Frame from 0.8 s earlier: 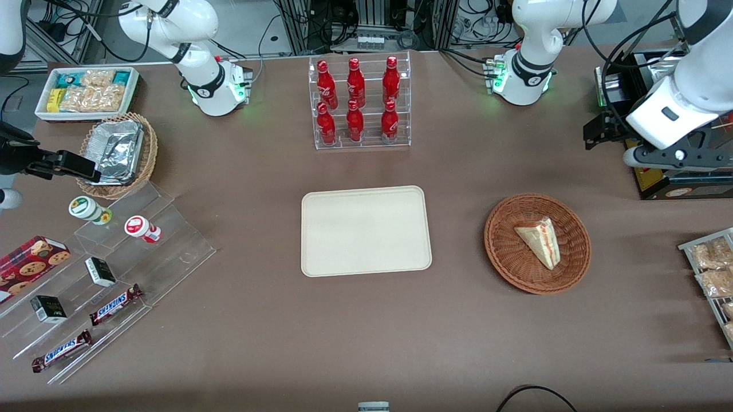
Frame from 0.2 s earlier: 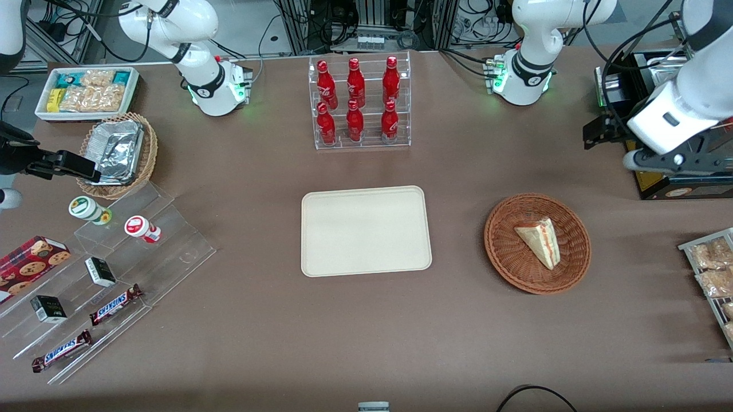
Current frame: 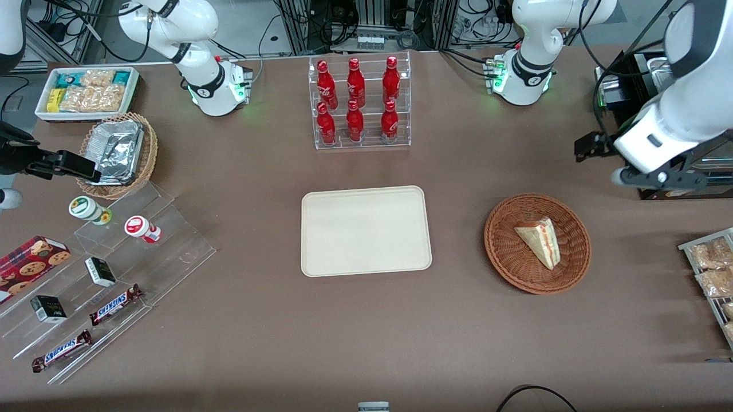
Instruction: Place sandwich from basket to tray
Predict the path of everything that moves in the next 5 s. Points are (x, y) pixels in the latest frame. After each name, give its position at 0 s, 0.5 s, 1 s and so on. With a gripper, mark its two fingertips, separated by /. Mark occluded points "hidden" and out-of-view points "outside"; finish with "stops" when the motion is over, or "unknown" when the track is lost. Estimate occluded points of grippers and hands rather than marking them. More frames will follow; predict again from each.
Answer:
triangular sandwich: (541, 241) (541, 241) (541, 241) (541, 241) (541, 243) (541, 244) (541, 244) (540, 242) (514, 238) (454, 238) (399, 235)
gripper: (580, 157)/(625, 160) (558, 187)/(597, 190) (547, 204)/(583, 206) (548, 214)/(582, 211) (542, 231)/(568, 215) (534, 237)/(558, 220) (528, 239)/(551, 223) (533, 232)/(543, 226) (521, 225)/(526, 223) (451, 222)/(456, 222) (393, 221)/(398, 221)

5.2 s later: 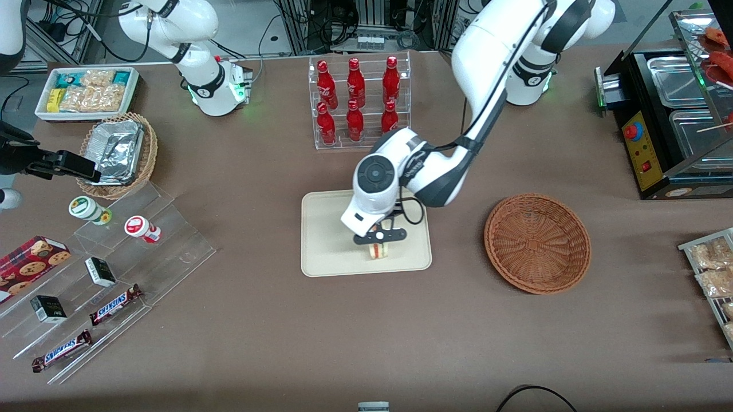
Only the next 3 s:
gripper: (373, 220)/(378, 219) (363, 222)/(368, 221) (362, 222)/(370, 221) (345, 225)/(375, 220) (357, 217)/(391, 213) (409, 229)/(447, 226) (471, 224)/(510, 224)

